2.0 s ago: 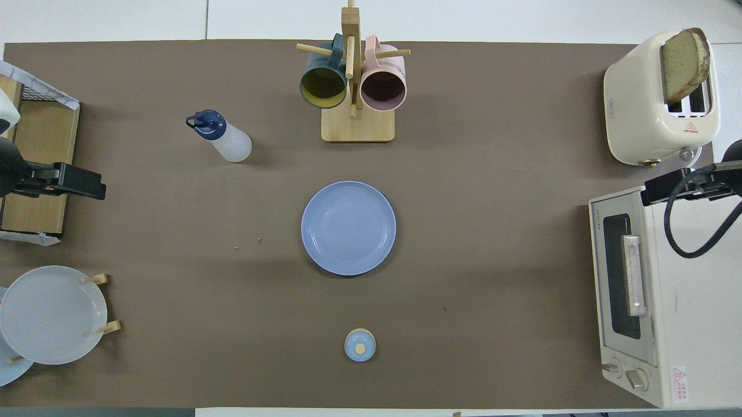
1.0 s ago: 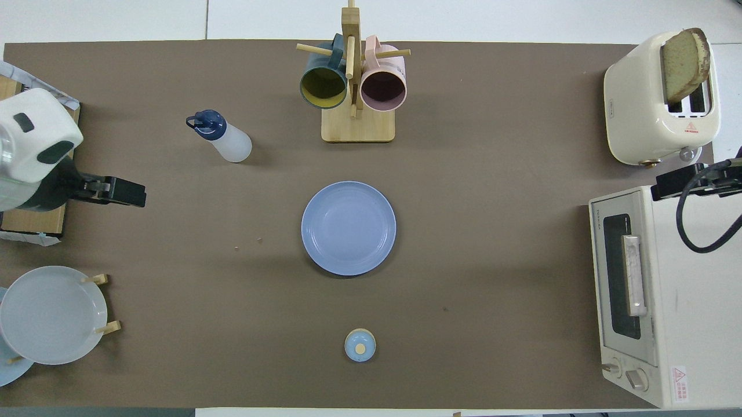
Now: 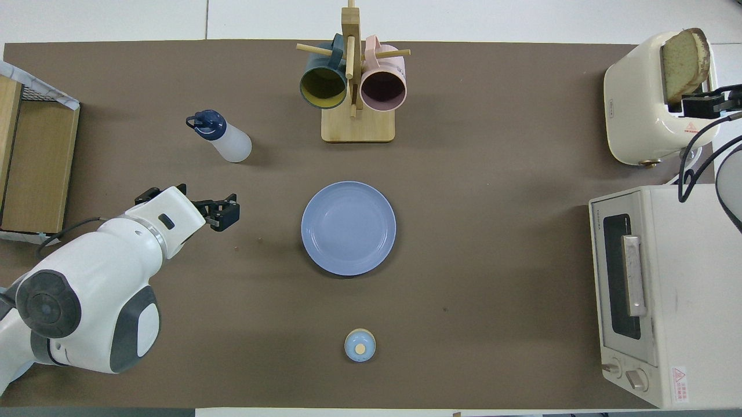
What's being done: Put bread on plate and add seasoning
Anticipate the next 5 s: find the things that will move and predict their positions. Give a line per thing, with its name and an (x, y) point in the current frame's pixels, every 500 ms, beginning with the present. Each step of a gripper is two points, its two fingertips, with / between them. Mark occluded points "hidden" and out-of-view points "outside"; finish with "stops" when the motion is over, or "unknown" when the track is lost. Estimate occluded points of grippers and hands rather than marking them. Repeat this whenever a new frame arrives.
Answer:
slice of bread: (683, 67) (683, 67) (683, 67) (682, 66) (680, 58) (633, 78) (537, 125) (442, 168) (373, 197) (340, 206) (334, 214)
robot's left gripper: (230, 196)/(183, 187) (244, 185)/(201, 178) (247, 181)/(205, 175) (251, 173)/(211, 167) (248, 160)/(207, 156) (250, 155)/(210, 153) (243, 144)/(202, 143) (247, 140)/(207, 140) (248, 134)/(208, 134) (244, 132)/(208, 133) (236, 129)/(215, 130)
robot's right gripper: outside/(688, 99) outside/(687, 67) (730, 53)/(674, 66) (714, 50)/(700, 55) (723, 32)/(719, 35) (661, 48)/(657, 52) (532, 124)/(529, 127) (447, 173)/(443, 175) (369, 211)/(365, 213) (343, 204)/(340, 205) (337, 213)/(334, 213)

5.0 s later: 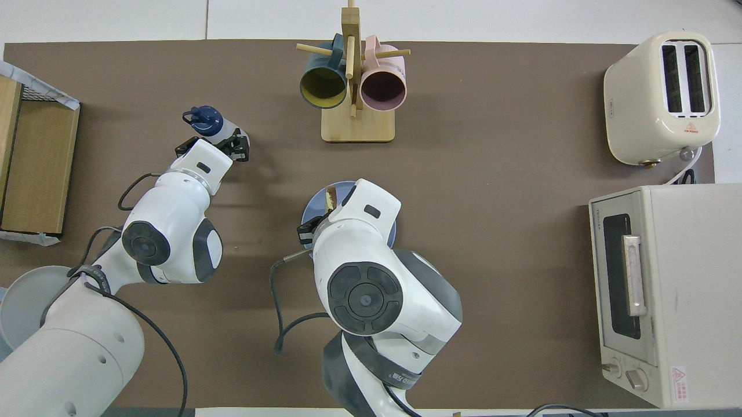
slice of bread: (334, 213) (337, 220) (344, 225) (354, 232) (361, 233) stops
seasoning bottle with blue cap: (221, 133) (214, 126) (211, 109) (203, 96) (188, 82) (174, 78) (170, 85) (164, 102) (164, 133) (186, 173) (183, 197)
robot's left gripper: (236, 130)/(216, 130) (228, 123)/(208, 124) (227, 107)/(207, 108) (219, 96)/(198, 97) (208, 85)/(186, 85) (191, 83)/(168, 81) (189, 92)/(166, 86) (181, 116)/(158, 105) (178, 154)/(158, 137) (200, 197)/(185, 176) (190, 221)/(181, 196)
robot's right gripper: (337, 212)/(334, 213) (344, 222)/(341, 223) (355, 227)/(352, 228) (376, 230)/(372, 231) (387, 227)/(384, 227) (394, 232)/(391, 232) (392, 232)/(389, 233) (399, 231)/(385, 232) (416, 222)/(371, 226) (405, 224)/(361, 235) (400, 222)/(349, 223)

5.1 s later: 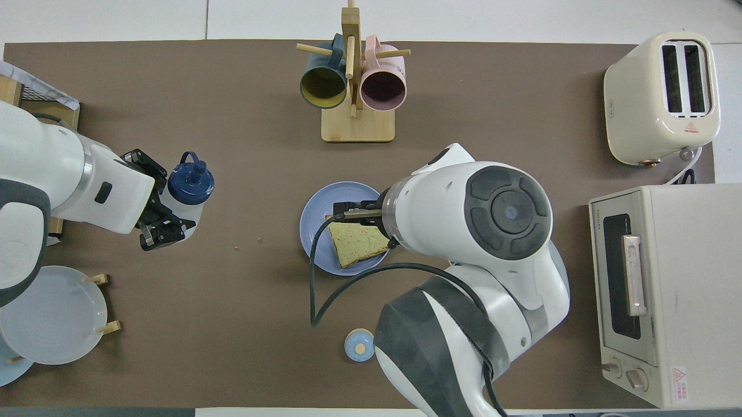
seasoning bottle with blue cap: (181, 202) (180, 212) (192, 223) (194, 226) (197, 230) (199, 233) stops
robot's left gripper: (187, 223)/(180, 197) (179, 235)/(175, 208) (194, 244)/(191, 217) (197, 247)/(194, 220) (200, 251)/(197, 224) (203, 252)/(201, 225) stops
robot's right gripper: (402, 214)/(350, 213) (360, 210)/(306, 198) (323, 206)/(278, 198) (264, 213)/(225, 208) (249, 194)/(215, 189) (240, 202)/(211, 198) (240, 204)/(213, 201) (243, 204)/(216, 201) (241, 204)/(215, 201) (240, 203)/(217, 201) (232, 201)/(226, 201)

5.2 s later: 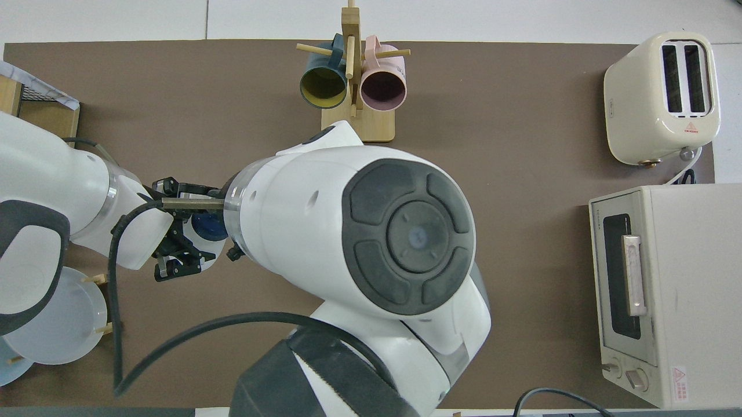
seasoning bottle with blue cap: (202, 235) (203, 234) (206, 233) (206, 232) (211, 229) (237, 229) (269, 236) (291, 239) (309, 240) (302, 235) (291, 229)
robot's left gripper: (208, 255)/(206, 228) (210, 254)/(207, 226) (211, 254)/(209, 227) (211, 254)/(209, 227) (215, 247)/(211, 219) (231, 249)/(227, 222) (253, 257)/(248, 230) (269, 256)/(265, 230) (273, 249)/(272, 224) (269, 243)/(271, 218) (268, 235)/(271, 211)
robot's right gripper: (232, 201)/(226, 200) (233, 194)/(230, 193) (251, 168)/(246, 166) (345, 169)/(305, 157) (502, 154)/(447, 150) (660, 182)/(595, 178) (681, 196)/(615, 196) (699, 196)/(633, 195) (715, 191)/(648, 188) stops

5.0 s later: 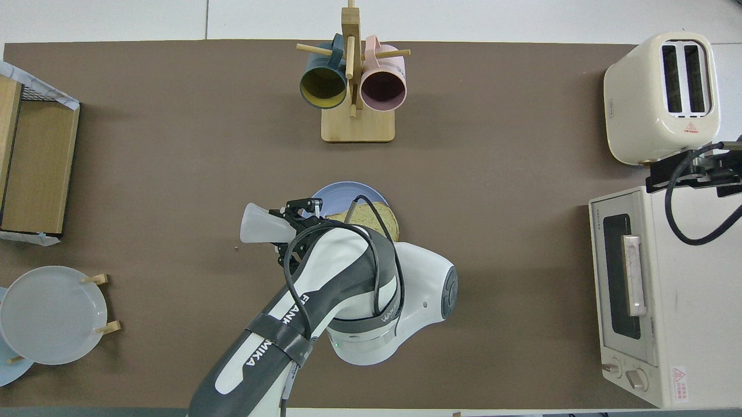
seasoning bottle with blue cap: (292, 229) (274, 223) (255, 213) (250, 213) (289, 248) (306, 263) (266, 219) (279, 221) (307, 249) (294, 235) (276, 217)
robot's left gripper: (269, 236)/(272, 212) (247, 230)/(250, 206) (225, 216)/(230, 190) (215, 207)/(220, 182) (266, 250)/(275, 226) (294, 279)/(304, 256) (239, 220)/(245, 195) (247, 217)/(253, 193) (294, 261)/(303, 238) (254, 228)/(259, 204) (246, 216)/(245, 192)

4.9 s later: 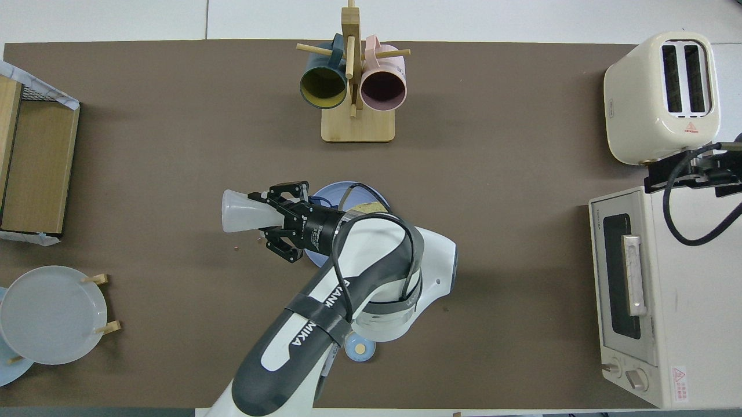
seasoning bottle with blue cap: (276, 217) hidden hidden (237, 120) (226, 130) (223, 147) (228, 157) (231, 164) stops
robot's left gripper: (250, 220)/(250, 196) (231, 198)/(221, 174) (223, 172)/(203, 155) (234, 134)/(209, 128) (239, 133)/(217, 132) (241, 146)/(220, 146) (246, 155)/(226, 154) (248, 163)/(228, 160) (250, 165)/(231, 163) (256, 169)/(219, 164) (257, 173)/(218, 168)

